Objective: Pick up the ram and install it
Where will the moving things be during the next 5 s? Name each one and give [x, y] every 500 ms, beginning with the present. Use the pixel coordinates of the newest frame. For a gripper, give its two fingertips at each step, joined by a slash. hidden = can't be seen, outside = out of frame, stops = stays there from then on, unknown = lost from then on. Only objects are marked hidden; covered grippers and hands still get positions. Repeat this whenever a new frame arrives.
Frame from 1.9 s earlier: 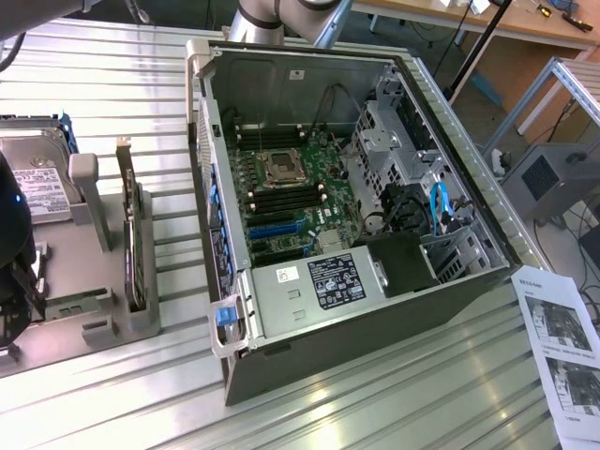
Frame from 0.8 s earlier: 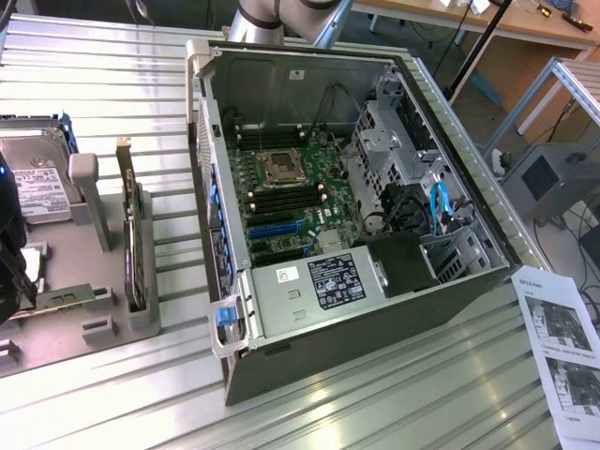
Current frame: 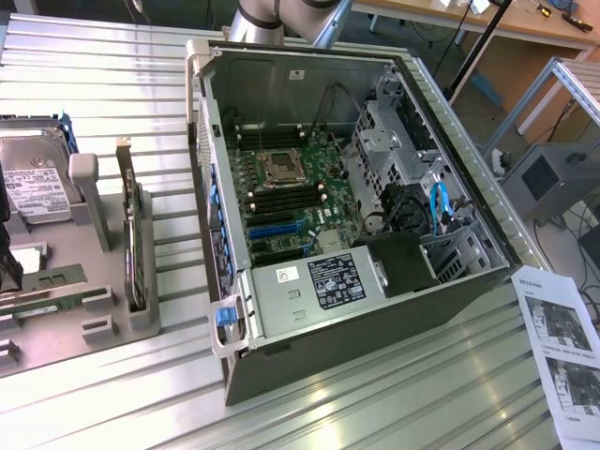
green RAM stick: [20, 284] [3, 250] [0, 229] [0, 225] [13, 224] [31, 221] [52, 218] [88, 215] [115, 212] [142, 209] [170, 206]
black two-finger gripper: [14, 286]/[13, 278] [1, 261]/[0, 253] outside outside [20, 225]/[22, 217] [33, 223]/[35, 215] [54, 220]/[56, 212] [99, 215]/[99, 207] [127, 211]/[127, 203] [154, 208]/[153, 200] [181, 205]/[180, 198]

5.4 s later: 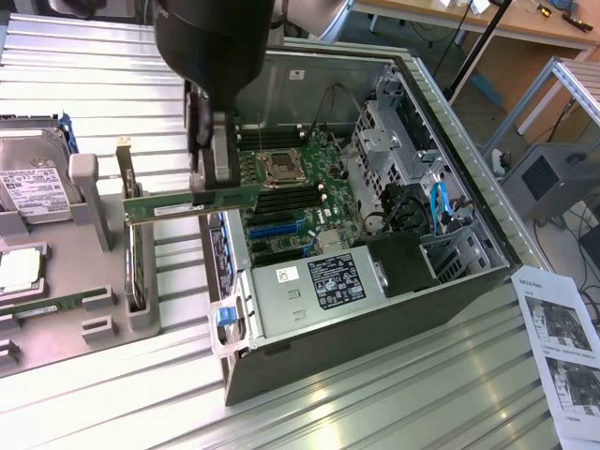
green RAM stick: [192, 203] [213, 201] [236, 199] [263, 196] [294, 193] [322, 189] [345, 186] [364, 183] [369, 181] [371, 179] [372, 176]
black two-finger gripper: [203, 203]/[202, 196] [225, 201]/[224, 193] [249, 198]/[247, 190] [275, 195]/[273, 187] [307, 191]/[305, 184] [335, 188]/[333, 181] [358, 185]/[356, 178] [378, 182]/[377, 176] [383, 180]/[381, 173] [384, 177]/[382, 171] [385, 174]/[383, 168]

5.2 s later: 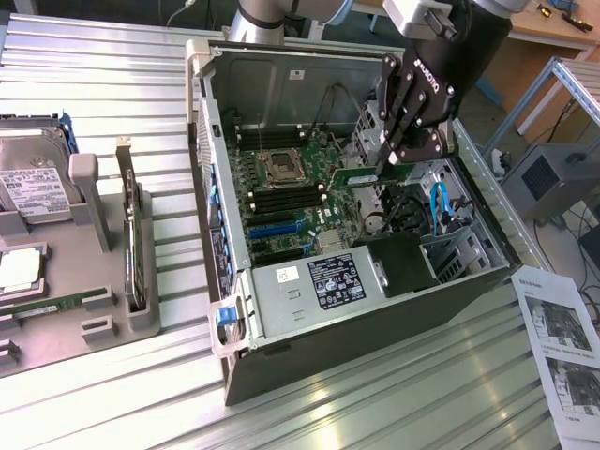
green RAM stick: [372, 175] [360, 159] [343, 151] [325, 147] [320, 153] [314, 159] [309, 166] [307, 171] [304, 176] [301, 180] [298, 184]
black two-finger gripper: [385, 173]/[383, 167] [371, 158]/[369, 151] [353, 151]/[352, 144] [335, 147]/[333, 142] [329, 153]/[327, 147] [324, 159]/[322, 153] [319, 166]/[317, 160] [315, 171]/[314, 166] [312, 176]/[311, 170] [308, 180]/[307, 174] [305, 184]/[305, 178]

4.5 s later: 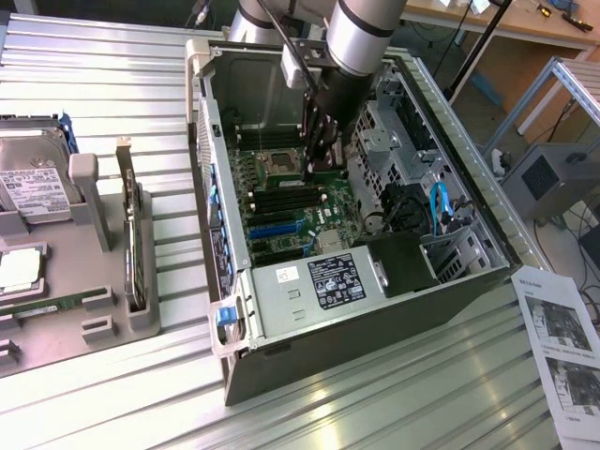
green RAM stick: [301, 180] [298, 184] [295, 188] [295, 190] [294, 191] [294, 192] [293, 193] stops
black two-finger gripper: [308, 180]/[307, 174] [305, 184]/[305, 178] [303, 188]/[302, 183] [302, 190]/[301, 185] [302, 191]/[301, 186] [301, 192]/[300, 186] [300, 193]/[300, 187] stops

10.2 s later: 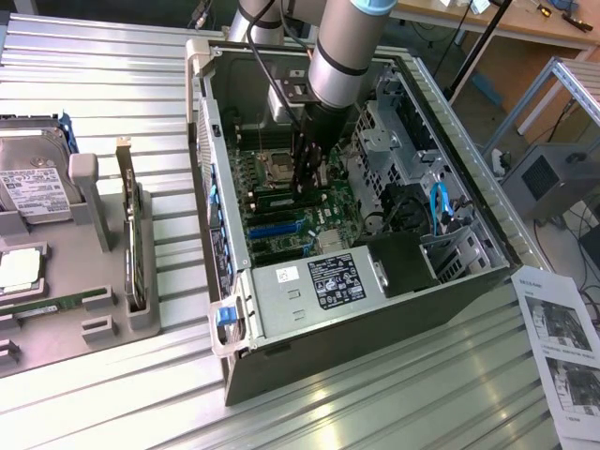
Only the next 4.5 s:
black two-finger gripper: [297, 200]/[296, 194] [300, 203]/[294, 189] [303, 202]/[295, 187] [303, 201]/[296, 187] [302, 200]/[296, 188] [299, 196]/[297, 189] [297, 193]/[296, 188] [295, 190]/[294, 186] [298, 183]/[297, 178] [300, 178]/[299, 173]

